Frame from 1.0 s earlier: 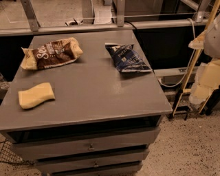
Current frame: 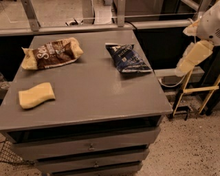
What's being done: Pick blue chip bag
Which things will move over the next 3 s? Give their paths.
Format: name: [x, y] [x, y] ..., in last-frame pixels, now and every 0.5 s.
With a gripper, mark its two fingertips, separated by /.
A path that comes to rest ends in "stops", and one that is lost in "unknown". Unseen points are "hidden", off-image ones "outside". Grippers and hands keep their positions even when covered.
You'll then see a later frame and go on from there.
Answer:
robot gripper: [178, 74]/[184, 32] [165, 72]/[171, 38] [151, 71]/[158, 45] [139, 70]/[145, 51] [131, 70]/[137, 54] [127, 69]/[132, 57] [128, 67]/[130, 62]

